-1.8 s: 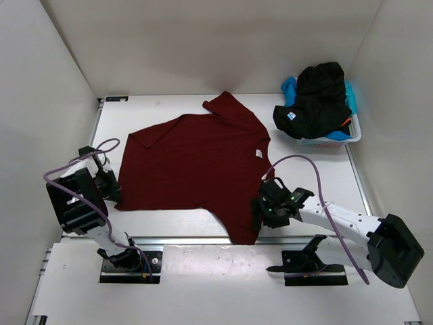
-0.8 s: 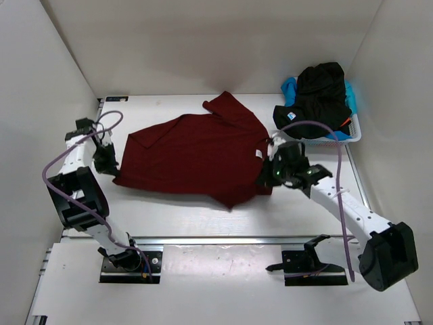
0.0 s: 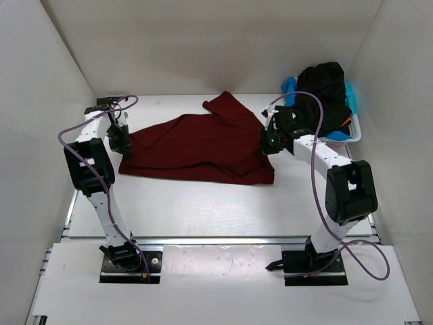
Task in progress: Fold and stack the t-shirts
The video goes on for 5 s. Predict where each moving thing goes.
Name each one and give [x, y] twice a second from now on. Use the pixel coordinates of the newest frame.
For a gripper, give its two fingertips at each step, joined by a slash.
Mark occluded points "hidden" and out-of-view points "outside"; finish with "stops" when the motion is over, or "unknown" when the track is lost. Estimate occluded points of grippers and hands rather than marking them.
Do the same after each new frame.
dark red t-shirt: [203, 146] [202, 148] [201, 163] [201, 164] [202, 154] [203, 150] [203, 150] [203, 150] [203, 150] [204, 150] [206, 161]
robot's left gripper: [129, 156]/[129, 156] [125, 176]/[125, 176] [121, 203]/[121, 203] [121, 200]/[121, 200] [127, 182]/[127, 182] [128, 173]/[128, 173] [128, 172]/[128, 172] [124, 166]/[130, 164] [121, 182]/[130, 179] [128, 184]/[129, 183] [128, 194]/[128, 194]
robot's right gripper: [259, 152]/[260, 152] [262, 170]/[264, 170] [266, 207]/[268, 207] [267, 203]/[268, 203] [263, 170]/[264, 170] [265, 164]/[266, 164] [264, 159]/[265, 159] [259, 159]/[272, 160] [269, 178]/[284, 181] [266, 181]/[271, 182] [275, 186]/[277, 186]

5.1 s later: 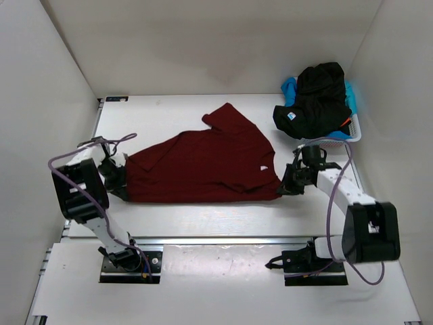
robot's left gripper: [126, 199]/[126, 199] [111, 214]/[133, 213] [110, 210]/[132, 210] [110, 208]/[132, 208] [109, 207]/[131, 207] [108, 207]/[130, 206] [106, 192]/[128, 193] [147, 150]/[165, 158] [231, 150]/[245, 161] [228, 159]/[241, 165] [227, 166]/[238, 169]
robot's right gripper: [277, 192]/[279, 193] [268, 194]/[283, 198] [256, 210]/[257, 210] [253, 204]/[254, 204] [249, 183]/[250, 183] [240, 161]/[242, 160] [257, 166]/[260, 166] [269, 171]/[279, 173] [264, 158]/[274, 161] [264, 157]/[271, 159] [262, 159]/[269, 161]

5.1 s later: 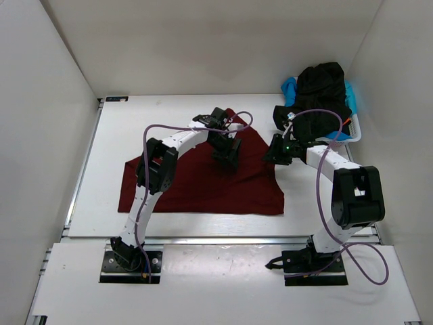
robot's left gripper: [227, 166]/[237, 168] [225, 166]/[234, 169] [225, 169]/[234, 172] [228, 169]/[228, 169] [226, 168]/[231, 170] [230, 170]/[231, 171] [228, 168]/[228, 168] [225, 164]/[230, 166] [228, 169]/[234, 172] [233, 170]/[233, 170] [229, 166]/[229, 166]
robot's right gripper: [263, 159]/[269, 161] [262, 160]/[268, 162] [262, 160]/[268, 162] [262, 163]/[269, 166] [260, 161]/[267, 163] [261, 161]/[266, 163] [261, 164]/[262, 164] [258, 159]/[260, 160] stops

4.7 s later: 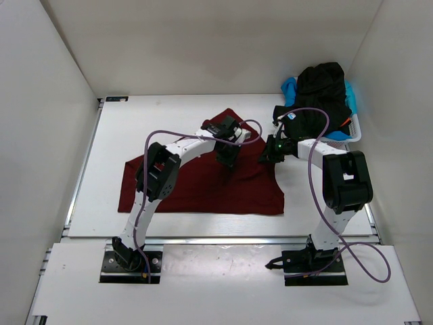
dark red t-shirt: [206, 172] [206, 172] [206, 171] [206, 171] [206, 171] [207, 171] [206, 176] [205, 187] stops
robot's left gripper: [232, 169]/[232, 169] [227, 167]/[227, 167] [215, 167]/[231, 174] [169, 144]/[188, 149] [104, 204]/[126, 198] [124, 206]/[131, 204] [124, 207]/[124, 207] [105, 216]/[126, 217] [127, 166]/[145, 176] [134, 172]/[150, 182] [132, 179]/[148, 189]
robot's right gripper: [258, 160]/[259, 161] [258, 158]/[259, 158] [257, 155]/[265, 157] [271, 179]/[285, 182] [271, 201]/[284, 206] [273, 204]/[278, 206] [281, 199]/[282, 200] [280, 209]/[298, 219] [251, 141]/[275, 142] [227, 118]/[248, 120] [220, 125]/[239, 124]

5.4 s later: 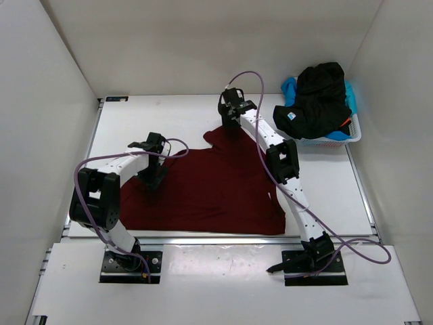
robot's left gripper: [131, 179]/[148, 189] [133, 178]/[149, 188] [133, 183]/[145, 191] [132, 185]/[144, 192] [130, 187]/[142, 195] [128, 190]/[140, 198] [130, 183]/[142, 191] [137, 184]/[146, 191] [142, 190]/[142, 191] [138, 188]/[147, 194] [138, 188]/[144, 192]
robot's right gripper: [228, 127]/[236, 126] [231, 126]/[234, 126] [227, 125]/[240, 124] [229, 125]/[239, 124] [226, 125]/[246, 123] [229, 127]/[233, 126] stops

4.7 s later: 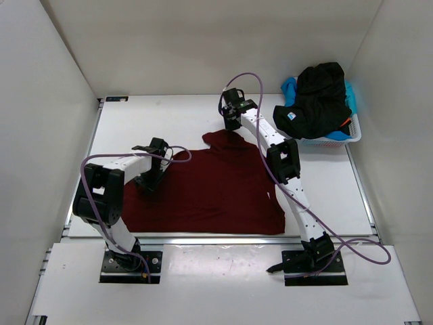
dark red t-shirt: [205, 190] [205, 190] [205, 190] [205, 189] [205, 188] [204, 193] [201, 198] [200, 201] stops
robot's left gripper: [138, 188]/[145, 193] [137, 187]/[143, 191] [141, 190]/[142, 190] [141, 190]/[141, 190] [135, 178]/[135, 178] [127, 172]/[127, 172] [120, 178]/[120, 178] [124, 148]/[124, 148] [122, 178]/[122, 178] [121, 185]/[121, 185] [121, 192]/[121, 192]
robot's right gripper: [229, 130]/[231, 130] [230, 129]/[231, 129] [229, 129]/[231, 129] [230, 129]/[231, 129] [237, 118]/[238, 118] [242, 131]/[243, 131] [253, 166]/[254, 166] [257, 153]/[258, 153] [260, 185]/[261, 185] [262, 193]/[264, 193] [260, 196]/[262, 196]

